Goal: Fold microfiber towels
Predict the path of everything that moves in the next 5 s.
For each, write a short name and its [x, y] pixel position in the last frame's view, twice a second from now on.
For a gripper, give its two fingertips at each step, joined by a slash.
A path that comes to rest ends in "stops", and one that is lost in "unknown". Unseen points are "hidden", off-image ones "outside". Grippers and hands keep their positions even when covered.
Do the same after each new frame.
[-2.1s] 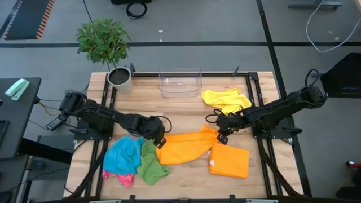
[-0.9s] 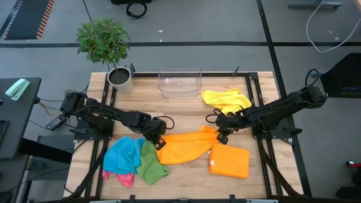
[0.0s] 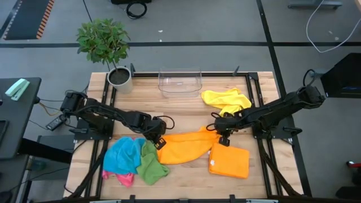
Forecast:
orange microfiber towel: [186, 146] [190, 133] [186, 112] [183, 89] [183, 123] [182, 125] [182, 92] [182, 118] stops
robot's left gripper: [159, 140]/[159, 140] [156, 127]/[157, 127] [152, 108]/[152, 108] [145, 98]/[145, 98] [144, 143]/[144, 144] [147, 121]/[147, 121] [148, 85]/[148, 85] [143, 132]/[143, 132] [144, 123]/[144, 123] [147, 109]/[147, 109] [145, 106]/[148, 109]
robot's right gripper: [217, 134]/[217, 132] [216, 120]/[216, 120] [220, 89]/[220, 89] [221, 95]/[221, 95] [218, 146]/[218, 146] [215, 125]/[215, 125] [216, 88]/[216, 88] [213, 136]/[213, 136] [215, 129]/[215, 129] [215, 112]/[215, 112] [214, 108]/[216, 107]

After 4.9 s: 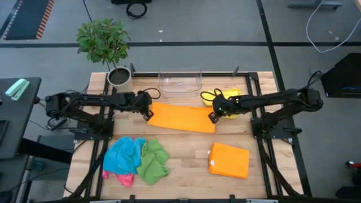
orange microfiber towel: [182, 117] [183, 118] [182, 122] [180, 122] [184, 122] [190, 122] [189, 123] [194, 134] [194, 134] [194, 138] [197, 151]
robot's left gripper: [145, 105]/[147, 108] [158, 123]/[159, 126] [159, 141]/[159, 141] [164, 123]/[164, 124] [158, 134]/[158, 134] [178, 143]/[178, 143] [158, 135]/[158, 135] [159, 128]/[159, 128] [174, 132]/[174, 132] [172, 129]/[172, 129] [182, 125]/[183, 126]
robot's right gripper: [214, 110]/[216, 109] [206, 125]/[209, 123] [208, 125]/[208, 125] [204, 122]/[204, 122] [200, 129]/[200, 129] [205, 118]/[205, 118] [180, 148]/[180, 148] [192, 171]/[192, 171] [195, 158]/[195, 158] [189, 165]/[189, 165] [203, 167]/[203, 167]

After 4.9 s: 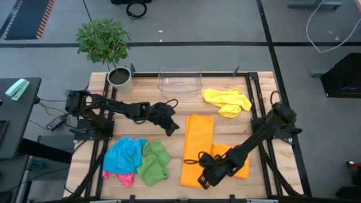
robot's left gripper: [179, 127]/[180, 128] [191, 118]/[192, 122] [192, 114]/[193, 119] [193, 115]/[194, 117] [193, 116]/[193, 117] [186, 115]/[186, 116] [184, 115]/[184, 116] [174, 124]/[176, 128] [186, 148]/[187, 150] [185, 154]/[186, 155] [188, 149]/[188, 149]
robot's right gripper: [203, 174]/[203, 174] [206, 150]/[206, 150] [210, 144]/[210, 144] [211, 143]/[211, 143] [211, 143]/[211, 143] [211, 139]/[211, 139] [207, 140]/[207, 139] [198, 127]/[198, 127] [199, 125]/[199, 125] [202, 119]/[202, 119] [201, 119]/[201, 119]

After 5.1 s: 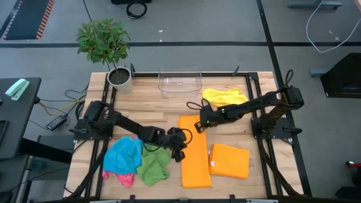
orange microfiber towel: [194, 151] [193, 150] [191, 148] [191, 147] [191, 147] [191, 147] [191, 147] [191, 147] [190, 144] [189, 134] [189, 123]
robot's left gripper: [186, 145]/[187, 146] [182, 136]/[182, 136] [183, 129]/[183, 130] [179, 144]/[181, 145] [174, 151]/[181, 152] [175, 151]/[181, 152] [176, 151]/[182, 152] [177, 150]/[179, 150] [180, 144]/[180, 144] [180, 127]/[180, 127] [178, 120]/[179, 122]
robot's right gripper: [201, 124]/[201, 124] [202, 137]/[202, 137] [203, 142]/[203, 142] [205, 148]/[206, 148] [201, 143]/[205, 141] [202, 145]/[206, 142] [201, 147]/[204, 145] [202, 146]/[203, 146] [200, 143]/[201, 143] [202, 126]/[202, 126] [203, 117]/[204, 116]

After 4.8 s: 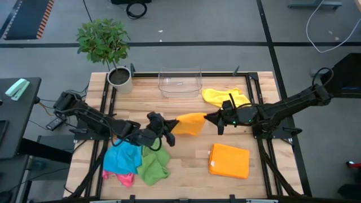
orange microfiber towel: [189, 123] [190, 123] [189, 130] [179, 151] [182, 138] [184, 131] stops
robot's left gripper: [179, 121]/[179, 121] [177, 119]/[179, 121] [179, 127]/[179, 127] [168, 147]/[168, 147] [172, 129]/[172, 129] [172, 125]/[174, 126] [160, 114]/[164, 117] [172, 115]/[174, 117] [173, 119]/[174, 120] stops
robot's right gripper: [204, 117]/[204, 116] [203, 117]/[203, 116] [202, 124]/[202, 123] [190, 148]/[191, 147] [193, 123]/[194, 122] [193, 113]/[194, 113] [194, 117]/[198, 115] [195, 137]/[200, 136] [195, 137]/[200, 137] [194, 141]/[199, 140] [193, 139]/[194, 139]

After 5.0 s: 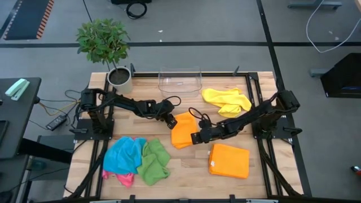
robot's left gripper: [171, 118]/[173, 119] [171, 118]/[172, 119] [171, 118]/[172, 119] [171, 118]/[172, 119] [170, 118]/[171, 119] [167, 120]/[168, 121] [163, 131]/[164, 132] [163, 121]/[165, 123] [167, 116]/[172, 121] [171, 117]/[175, 121] [171, 118]/[173, 120]
robot's right gripper: [193, 139]/[194, 139] [195, 137]/[195, 137] [198, 138]/[198, 138] [197, 138]/[200, 137] [187, 138]/[188, 137] [194, 137]/[195, 137] [195, 131]/[196, 131] [202, 137]/[202, 137] [198, 139]/[202, 138] [194, 137]/[200, 138] [194, 132]/[199, 133]

